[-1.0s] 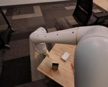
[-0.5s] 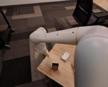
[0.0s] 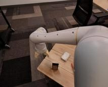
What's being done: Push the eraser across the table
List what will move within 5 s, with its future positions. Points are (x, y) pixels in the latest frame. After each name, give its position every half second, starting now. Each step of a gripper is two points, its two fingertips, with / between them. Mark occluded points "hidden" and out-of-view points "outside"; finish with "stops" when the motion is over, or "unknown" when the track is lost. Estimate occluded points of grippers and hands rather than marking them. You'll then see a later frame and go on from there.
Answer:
robot's right gripper: (38, 57)/(48, 56) (38, 57)/(48, 56) (38, 57)/(48, 56) (38, 57)/(48, 56) (38, 57)/(48, 56) (38, 57)/(48, 56) (42, 55)/(52, 54) (51, 53)/(61, 52) (56, 54)/(66, 53) (60, 55)/(70, 55) (64, 61)/(75, 61)

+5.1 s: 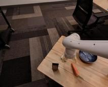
black eraser: (55, 67) (55, 67) (55, 70) (54, 73) (54, 75) stops
robot's right gripper: (64, 62)/(75, 61) (65, 70)/(76, 68) (61, 69)/(70, 66) (51, 64)/(59, 58) (49, 59)/(57, 54) (55, 60)/(64, 56) (56, 61)/(65, 57) (55, 65)/(64, 61) (56, 70)/(64, 64) (58, 72)/(66, 65) (59, 74)/(66, 67)

